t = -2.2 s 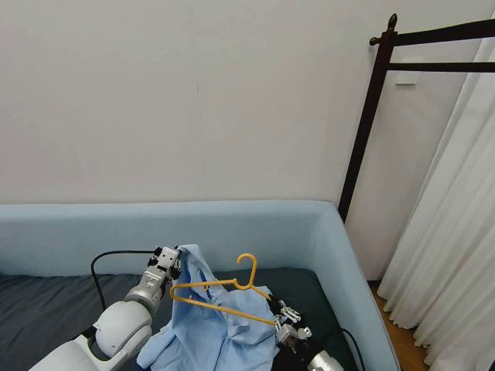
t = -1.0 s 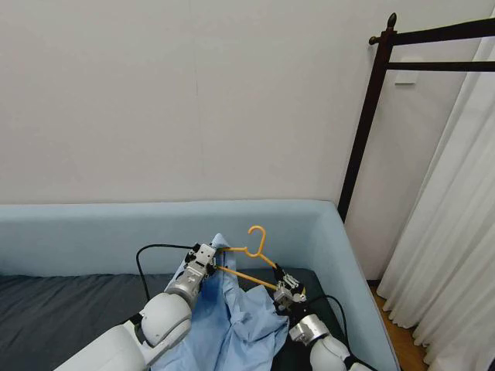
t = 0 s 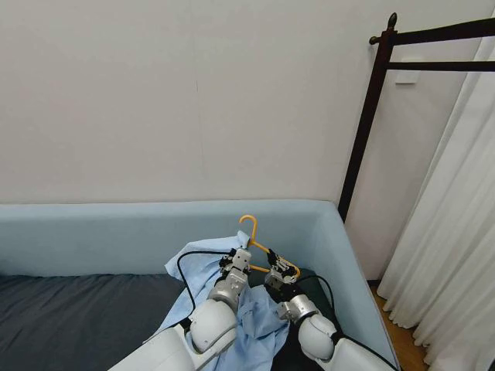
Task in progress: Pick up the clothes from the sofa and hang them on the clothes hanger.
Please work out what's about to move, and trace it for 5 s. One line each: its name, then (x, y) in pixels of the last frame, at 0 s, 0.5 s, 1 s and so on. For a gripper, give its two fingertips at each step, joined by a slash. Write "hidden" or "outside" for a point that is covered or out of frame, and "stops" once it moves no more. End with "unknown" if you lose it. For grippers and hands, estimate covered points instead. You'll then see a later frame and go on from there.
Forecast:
light blue shirt: (221, 312) (221, 310) (221, 308) (221, 308) (221, 308) (220, 308) (218, 308) (217, 308) (216, 308) (217, 305) (218, 300)
orange plastic hanger: (244, 253) (248, 248) (253, 244) (261, 245) (262, 245) (258, 243) (254, 242) (251, 241) (249, 240) (249, 234) (252, 225)
robot's left gripper: (240, 250)/(240, 250) (232, 259)/(237, 262) (201, 235)/(220, 249) (219, 204)/(228, 227) (229, 212)/(230, 233) (240, 229)/(239, 246) (238, 240)/(238, 245) (238, 245)/(237, 246) (234, 244)/(234, 245) (233, 232)/(233, 233) (236, 210)/(236, 212)
robot's right gripper: (270, 252)/(269, 253) (272, 241)/(271, 242) (277, 245)/(276, 246) (286, 244)/(285, 245) (288, 241)/(287, 242) (282, 239)/(282, 240) (280, 239)/(279, 240) (279, 241)/(278, 242) (281, 238)/(272, 249) (300, 279)/(273, 290) (279, 297)/(251, 303)

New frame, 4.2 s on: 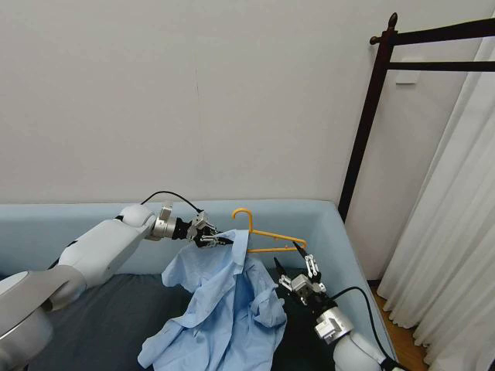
light blue shirt: (216, 308) (217, 303) (219, 298) (220, 294) (221, 295) (221, 296) (221, 298) (223, 297) (228, 294) (233, 292) (240, 289)
orange plastic hanger: (247, 240) (250, 230) (253, 221) (255, 212) (256, 214) (253, 216) (250, 218) (245, 222) (238, 228) (235, 231) (249, 225)
robot's left gripper: (232, 240)/(232, 242) (235, 218)/(236, 219) (237, 213)/(237, 215) (237, 217)/(238, 219) (239, 221)/(239, 223) (237, 219)/(237, 221) (232, 221)/(233, 223) (225, 228)/(225, 230) (220, 229)/(221, 231) (211, 239)/(212, 241) (223, 243)/(223, 245)
robot's right gripper: (294, 243)/(277, 257) (292, 286)/(264, 295) (273, 290)/(246, 292) (283, 290)/(257, 286) (289, 279)/(266, 274) (283, 284)/(273, 282) (284, 280)/(284, 280) (297, 258)/(297, 258) (310, 233)/(310, 233) (313, 215)/(313, 215) (303, 204)/(302, 204)

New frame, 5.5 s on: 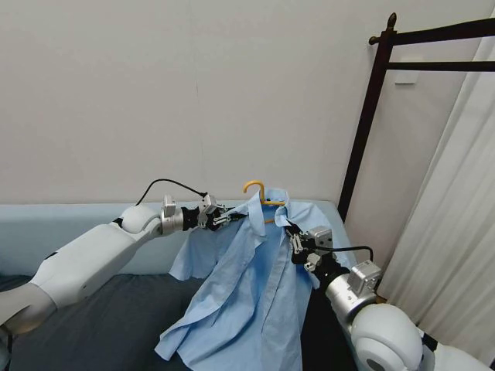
light blue shirt: (249, 281) (252, 252) (256, 239) (261, 241) (267, 243) (275, 248) (286, 266) (294, 273) (296, 275) (294, 272) (303, 259)
orange plastic hanger: (262, 210) (259, 187) (257, 172) (261, 176) (264, 180) (270, 187) (279, 207) (286, 215) (288, 214) (289, 206) (303, 182)
robot's left gripper: (243, 213)/(244, 215) (239, 188)/(240, 189) (234, 172)/(235, 174) (231, 156)/(232, 158) (237, 174)/(237, 176) (246, 188)/(246, 190) (257, 206)/(257, 209) (265, 213)/(265, 216) (263, 216)/(263, 219) (258, 183)/(257, 205) (242, 152)/(247, 185)
robot's right gripper: (287, 221)/(286, 221) (280, 220)/(280, 220) (283, 225)/(274, 229) (307, 216)/(281, 231) (353, 175)/(328, 195) (361, 178)/(340, 204) (343, 202)/(331, 226) (332, 224)/(329, 233) (329, 230)/(328, 232) (326, 224)/(325, 226) (334, 205)/(332, 207)

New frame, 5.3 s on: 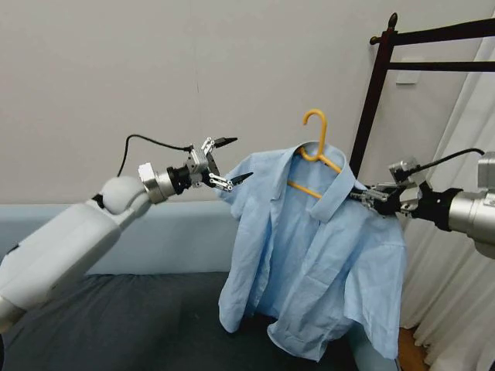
light blue shirt: (312, 250) (327, 249) (323, 249) (320, 250) (320, 250) (317, 233) (314, 239) (314, 243) (318, 245) (319, 246) (321, 240)
orange plastic hanger: (314, 166) (317, 160) (317, 161) (315, 162) (316, 162) (311, 151) (310, 153) (311, 156) (314, 157) (314, 158) (319, 157)
robot's left gripper: (235, 141)/(248, 173) (230, 171)/(257, 191) (267, 184)/(289, 199) (281, 191)/(288, 195) (280, 187)/(280, 188) (269, 190)/(270, 190) (250, 198)/(267, 211) (282, 206)/(299, 229) (296, 199)/(312, 216) (306, 203)/(312, 209) (307, 201)/(307, 201)
robot's right gripper: (343, 191)/(341, 192) (342, 179)/(340, 179) (345, 181)/(343, 181) (343, 182)/(341, 183) (344, 181)/(342, 182) (337, 166)/(335, 166) (331, 168)/(329, 168) (338, 174)/(336, 174) (339, 176)/(337, 176) stops

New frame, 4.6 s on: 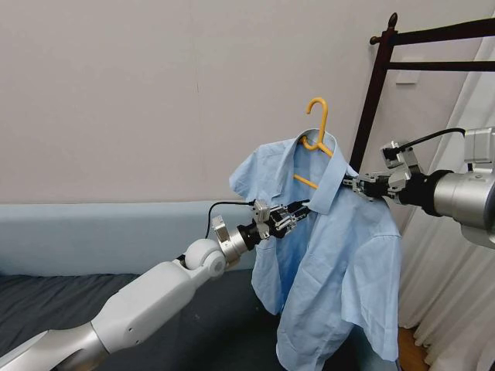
light blue shirt: (319, 246) (322, 238) (324, 234) (329, 245) (333, 250) (343, 248) (358, 244) (367, 223) (370, 186) (369, 183) (368, 188)
orange plastic hanger: (314, 158) (320, 157) (324, 157) (323, 157) (328, 159) (347, 159) (374, 155) (393, 134) (397, 97) (400, 95) (401, 101)
robot's left gripper: (307, 203)/(311, 207) (305, 196)/(305, 196) (283, 183)/(283, 183) (268, 190)/(273, 195) (209, 199)/(232, 207) (145, 283)/(179, 282) (144, 308)/(181, 305) (143, 315)/(179, 310) (145, 317)/(182, 312) (141, 315)/(178, 310) (140, 314)/(178, 309)
robot's right gripper: (341, 176)/(338, 176) (345, 177)/(342, 178) (350, 174)/(348, 174) (350, 174)/(347, 175) (353, 177)/(351, 177) (369, 176)/(366, 176) (394, 168)/(391, 168) (410, 147)/(407, 148) (403, 110)/(401, 110) (405, 111)/(403, 111) (401, 114)/(393, 115)

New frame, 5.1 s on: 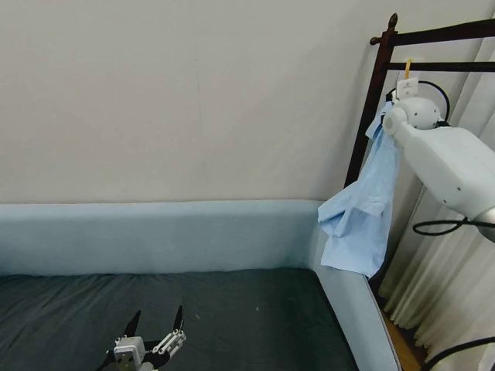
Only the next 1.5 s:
robot's left gripper: (141, 314)/(179, 309) (138, 307)/(176, 304) (147, 315)/(184, 313) (147, 320)/(186, 319)
robot's right gripper: (402, 113)/(391, 115) (410, 106)/(375, 112) (388, 205)/(353, 208) (413, 289)/(369, 291)

